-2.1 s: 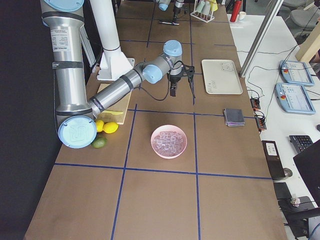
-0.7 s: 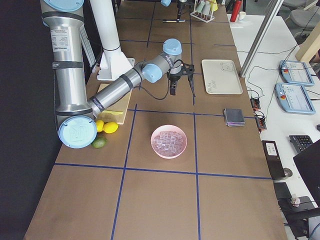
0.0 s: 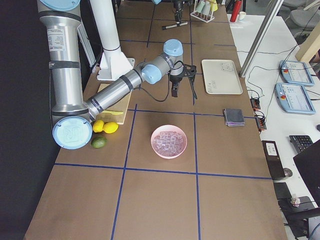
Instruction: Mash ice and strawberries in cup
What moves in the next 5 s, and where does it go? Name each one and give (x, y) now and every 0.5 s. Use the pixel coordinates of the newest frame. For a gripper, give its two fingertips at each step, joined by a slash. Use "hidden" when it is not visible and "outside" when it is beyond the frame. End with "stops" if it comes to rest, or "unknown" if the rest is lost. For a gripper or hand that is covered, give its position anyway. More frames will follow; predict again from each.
metal muddler with black tip: (174, 25) (174, 33) (174, 40) (174, 46) (173, 50) (172, 53) (171, 55) (172, 53) (173, 43) (176, 34) (181, 28)
robot's left gripper: (179, 26)/(178, 27) (180, 38)/(178, 40) (182, 41)/(180, 42) (176, 43)/(174, 45) (175, 46)/(173, 48) (174, 49)/(172, 51) (174, 52)/(172, 54) (174, 51)/(172, 53) (175, 41)/(173, 42) (182, 33)/(180, 35) (190, 28)/(189, 31)
robot's right gripper: (178, 84)/(176, 97) (177, 92)/(177, 105) (178, 94)/(177, 108) (178, 95)/(177, 108) (178, 95)/(177, 108) (178, 95)/(177, 108) (178, 95)/(177, 109) (178, 95)/(177, 109) (178, 95)/(177, 109) (177, 100)/(177, 114) (176, 108)/(176, 122)

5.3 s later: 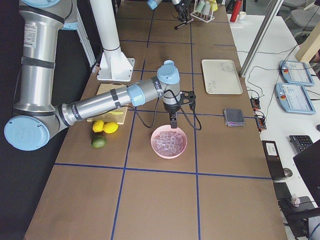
metal muddler with black tip: (184, 23) (177, 18) (171, 15) (169, 18) (170, 20) (170, 22) (170, 23) stops
robot's left gripper: (187, 23)/(186, 25) (179, 15)/(179, 17) (173, 16)/(173, 17) (171, 19)/(171, 20) (173, 21)/(173, 22) (172, 23)/(172, 25) (172, 25)/(172, 26) (172, 24)/(172, 27) (172, 20)/(172, 25) (172, 3)/(171, 7) outside
robot's right gripper: (174, 113)/(175, 127) (172, 117)/(172, 132) (171, 118)/(172, 133) (172, 118)/(172, 133) (172, 117)/(172, 132) (172, 117)/(172, 132) (172, 117)/(172, 132) (172, 117)/(172, 132) (172, 118)/(172, 133) (167, 125)/(168, 140) (162, 135)/(163, 152)

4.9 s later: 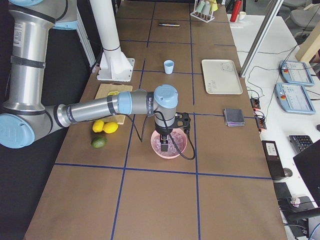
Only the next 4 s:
robot's right gripper: (163, 133)/(164, 150) (159, 143)/(160, 160) (158, 145)/(159, 163) stops

